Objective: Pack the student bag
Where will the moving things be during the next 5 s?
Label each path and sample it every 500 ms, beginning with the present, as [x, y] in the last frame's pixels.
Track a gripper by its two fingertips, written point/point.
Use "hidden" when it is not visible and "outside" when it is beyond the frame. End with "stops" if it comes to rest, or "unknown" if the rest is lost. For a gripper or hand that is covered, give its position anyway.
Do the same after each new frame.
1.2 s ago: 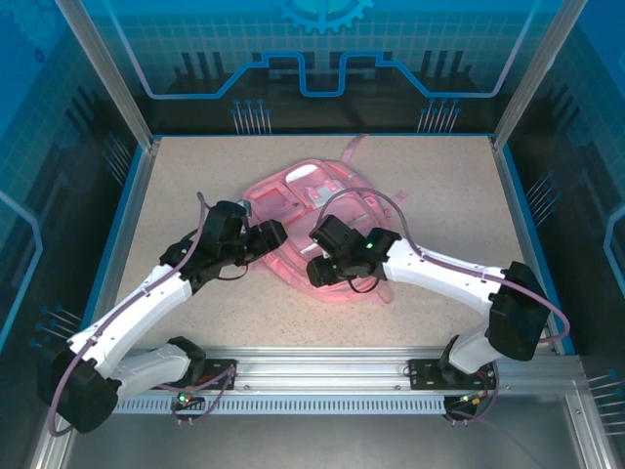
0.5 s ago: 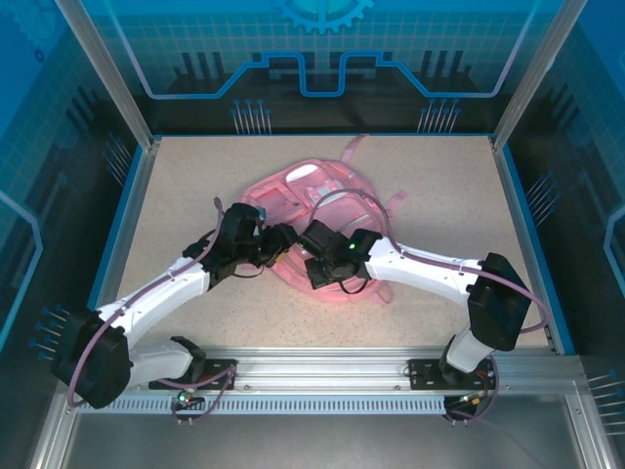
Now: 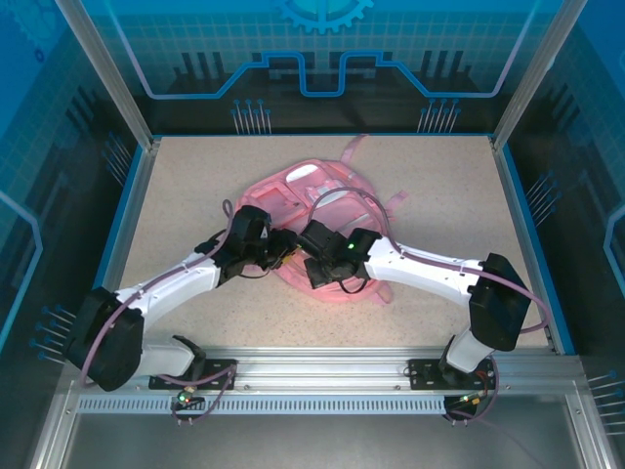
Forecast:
pink backpack: [312, 230] [313, 230] [315, 231] [313, 234] [311, 238] [311, 238] [311, 238] [306, 237] [301, 238] [297, 241] [296, 242]
robot's left gripper: [293, 252]/[300, 245] [295, 246]/[296, 246] [285, 237]/[285, 236] [245, 238]/[261, 225] [263, 252]/[271, 243] [265, 249]/[266, 248] [264, 248]/[265, 247] [259, 248]/[263, 246] [241, 260]/[255, 246] [259, 261]/[267, 252] [262, 257]/[262, 256]
robot's right gripper: [320, 271]/[321, 271] [346, 261]/[346, 261] [343, 258]/[343, 258] [301, 268]/[301, 268] [300, 267]/[301, 267] [319, 264]/[319, 264] [355, 250]/[355, 249] [348, 238]/[349, 238] [323, 259]/[324, 259] [299, 274]/[299, 274] [315, 263]/[315, 263]

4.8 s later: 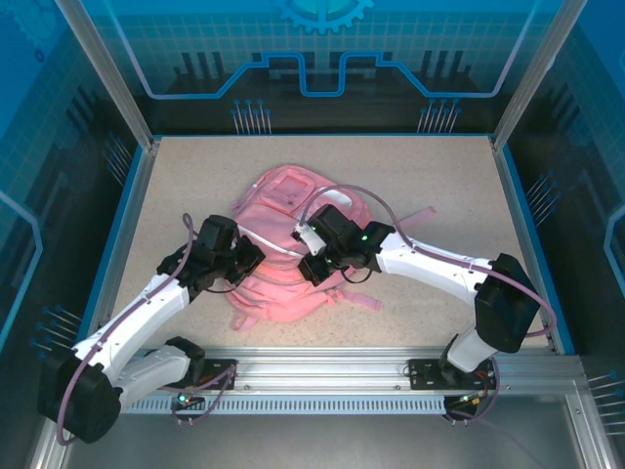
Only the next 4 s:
pink backpack: [295, 242] [297, 241] [311, 235] [318, 235] stops
robot's left gripper: [261, 258]/[262, 257] [264, 255]/[265, 254] [252, 256]/[272, 240] [203, 230]/[236, 212] [177, 237]/[213, 222] [186, 233]/[221, 226] [198, 222]/[231, 220] [199, 224]/[232, 222] [200, 219]/[233, 217]
robot's right gripper: [304, 271]/[304, 271] [318, 259]/[319, 259] [354, 239]/[355, 239] [391, 205]/[428, 207] [438, 220]/[475, 228] [421, 224]/[456, 227] [412, 220]/[446, 219] stops

